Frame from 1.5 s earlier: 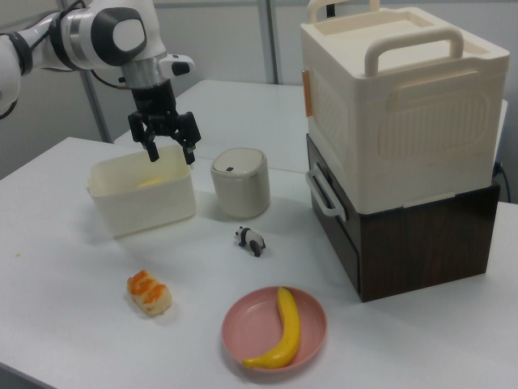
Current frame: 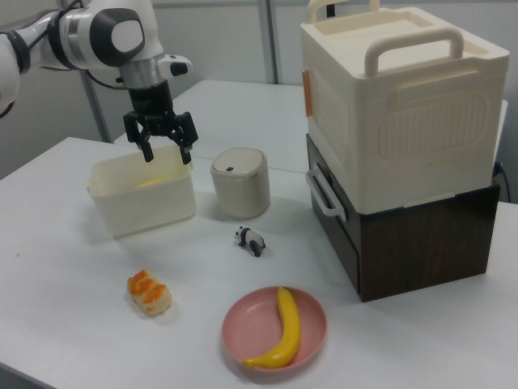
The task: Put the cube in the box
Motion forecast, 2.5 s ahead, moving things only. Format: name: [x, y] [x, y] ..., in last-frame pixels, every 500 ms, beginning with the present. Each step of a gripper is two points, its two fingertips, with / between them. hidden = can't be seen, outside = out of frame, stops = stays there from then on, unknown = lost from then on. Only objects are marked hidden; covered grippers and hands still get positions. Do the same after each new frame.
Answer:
black robot gripper: [149, 161]/[187, 164] [148, 167]/[186, 169] [147, 172]/[186, 174] [150, 188]/[187, 189] [150, 195]/[182, 196] [133, 166]/[159, 168]

